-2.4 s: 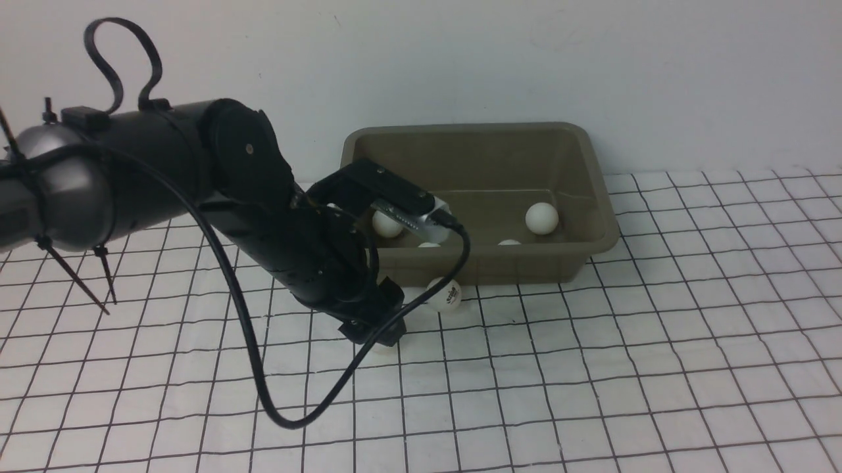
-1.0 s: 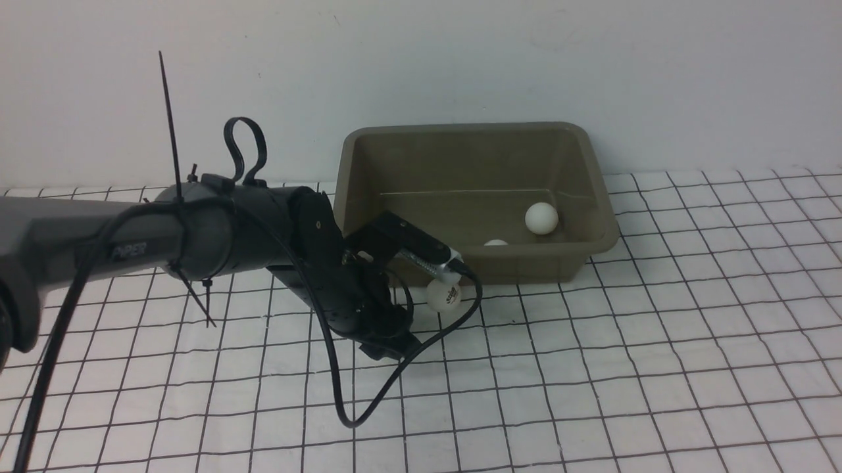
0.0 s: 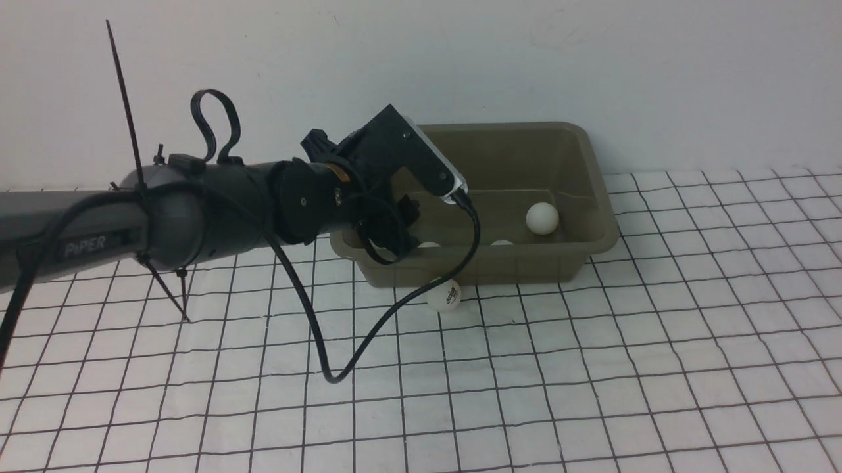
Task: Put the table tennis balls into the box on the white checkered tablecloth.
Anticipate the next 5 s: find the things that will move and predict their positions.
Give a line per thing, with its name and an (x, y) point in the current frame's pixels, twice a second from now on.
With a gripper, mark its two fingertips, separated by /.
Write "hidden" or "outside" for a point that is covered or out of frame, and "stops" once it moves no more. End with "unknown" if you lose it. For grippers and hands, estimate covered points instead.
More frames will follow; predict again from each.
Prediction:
robot's left gripper: (389, 174)/(418, 208) (409, 194)/(442, 218) (414, 309)/(444, 332) (428, 297)/(463, 305) (465, 307)/(498, 319) (482, 361)/(507, 376) (401, 357)/(429, 373) (417, 311)/(459, 333) (429, 304)/(474, 323) (438, 294)/(482, 313) (436, 298)/(480, 313)

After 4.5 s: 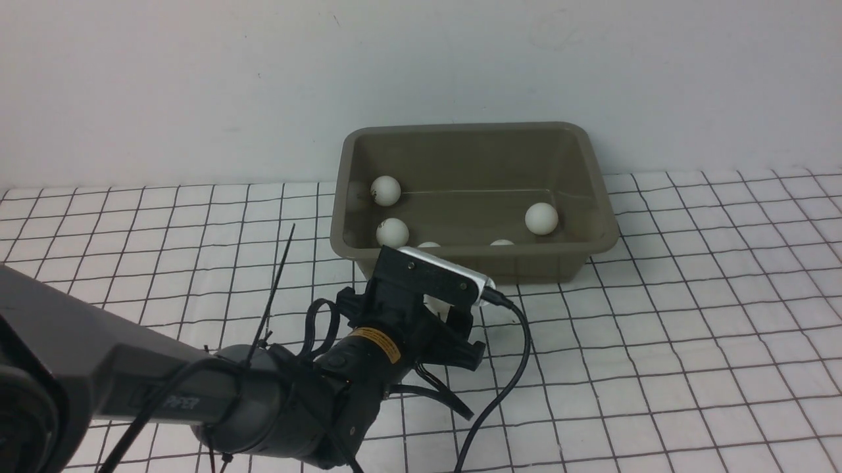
white table tennis ball with logo: (443, 294) (443, 294) hidden hidden hidden hidden hidden hidden (433, 309) (413, 231) (425, 230)
robot's left gripper: (436, 295)/(480, 314) (436, 298)/(480, 313) (443, 285)/(486, 299) (430, 284)/(473, 297) (430, 289)/(472, 303) (433, 289)/(469, 301) (440, 286)/(468, 296) (426, 312)/(456, 326) (405, 233)/(438, 245) (418, 224)/(449, 240) (415, 172)/(439, 193)

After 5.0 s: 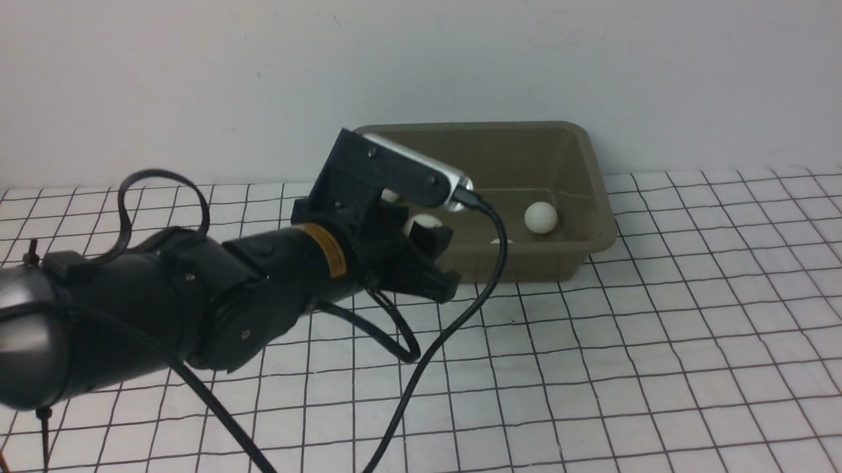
white table tennis ball with logo: (425, 230) (434, 234) (450, 237) (490, 235) (501, 209) (497, 191) (489, 192) stops
robot's left gripper: (415, 172)/(439, 193) (391, 149)/(427, 171) (335, 71)/(381, 94) (330, 64)/(377, 87) (329, 66)/(376, 87) (332, 63)/(379, 84) (353, 45)/(401, 65) (323, 55)/(374, 65) (60, 48)/(136, 75) outside outside/(51, 443)

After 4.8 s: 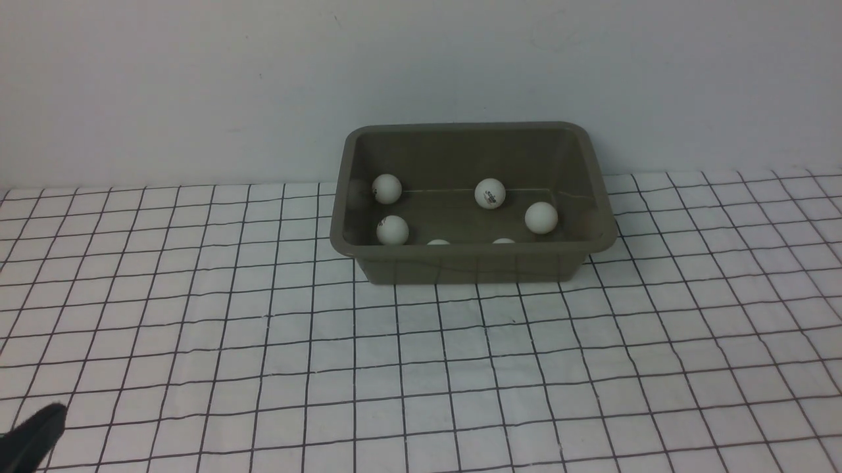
robot's left gripper: outside/(43, 389) outside/(8, 453) outside outside stops

